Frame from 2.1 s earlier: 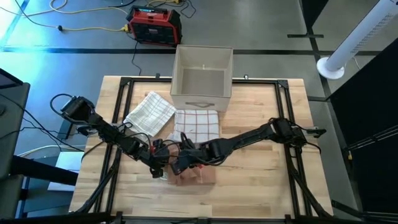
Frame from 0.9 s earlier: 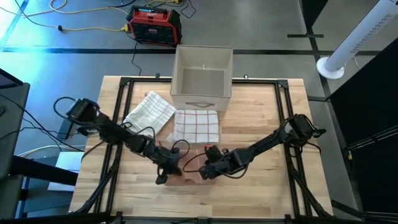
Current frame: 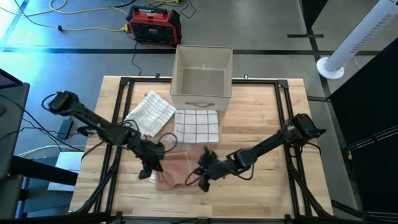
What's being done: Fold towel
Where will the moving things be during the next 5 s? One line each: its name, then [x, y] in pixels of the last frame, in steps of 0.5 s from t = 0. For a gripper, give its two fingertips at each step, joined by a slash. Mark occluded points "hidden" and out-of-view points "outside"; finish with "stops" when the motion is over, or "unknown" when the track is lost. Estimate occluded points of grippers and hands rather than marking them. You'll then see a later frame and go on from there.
pink towel: [181, 170] [192, 173] [239, 180] [251, 162] [251, 162] [251, 162] [251, 162] [251, 162] [251, 157] [251, 156] [253, 154]
white towel with red checks: [197, 126] [197, 126] [197, 126] [197, 126] [197, 126] [195, 134] [193, 151] [192, 168] [191, 168] [192, 168] [199, 156]
left gripper: [162, 171]/[157, 154] [146, 162]/[143, 144] [146, 160]/[144, 142] [163, 152]/[162, 150] [180, 135]/[180, 133] [188, 136]/[188, 133] [185, 155]/[184, 149] [181, 164]/[177, 149] [175, 166]/[173, 149] [179, 164]/[179, 160] [185, 159]/[182, 147]
right gripper: [200, 171]/[201, 167] [206, 170]/[206, 167] [246, 177]/[246, 173] [255, 161]/[252, 154] [255, 156]/[256, 137] [254, 156]/[256, 138] [250, 159]/[252, 140] [242, 165]/[243, 147] [232, 159]/[234, 144] [238, 154]/[240, 149] [242, 150]/[256, 138]

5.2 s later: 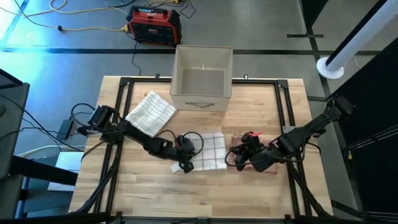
white towel with red checks: [201, 152] [199, 153] [199, 154] [199, 155] [199, 165] [203, 170] [202, 170] [202, 169] [202, 166] [203, 158] [203, 151]
white towel with fine grey checks: [150, 115] [150, 115] [150, 125] [150, 134] [150, 149] [155, 158] [156, 159] [157, 157] stops
left gripper: [188, 157]/[183, 142] [163, 137]/[154, 123] [158, 138]/[152, 129] [153, 140]/[150, 135] [150, 149]/[149, 146] [153, 155]/[152, 151] [153, 155]/[153, 152] [154, 154]/[153, 150] [155, 152]/[155, 149] [160, 152]/[160, 149] [164, 149]/[164, 147]
right gripper: [244, 149]/[262, 133] [244, 149]/[262, 133] [244, 148]/[263, 133] [244, 148]/[264, 134] [241, 150]/[259, 135] [228, 155]/[238, 138] [215, 156]/[217, 137] [213, 154]/[217, 134] [212, 151]/[219, 129] [213, 142]/[227, 118] [219, 137]/[232, 119]

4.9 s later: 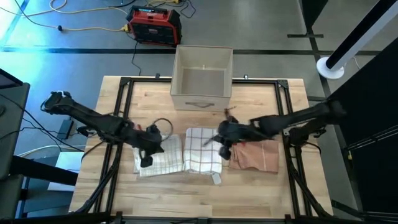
left gripper: [164, 152]/[164, 150] [162, 138]/[162, 136] [161, 129]/[161, 127] [161, 127]/[161, 125] [160, 132]/[160, 130] [159, 136]/[159, 134] [161, 132]/[161, 131] [160, 131]/[160, 130] [158, 131]/[158, 129] stops
right gripper: [215, 134]/[234, 108] [235, 138]/[235, 136] [247, 132]/[247, 130] [250, 131]/[250, 130] [249, 133]/[249, 132] [249, 136]/[249, 134] [252, 135]/[252, 134] stops

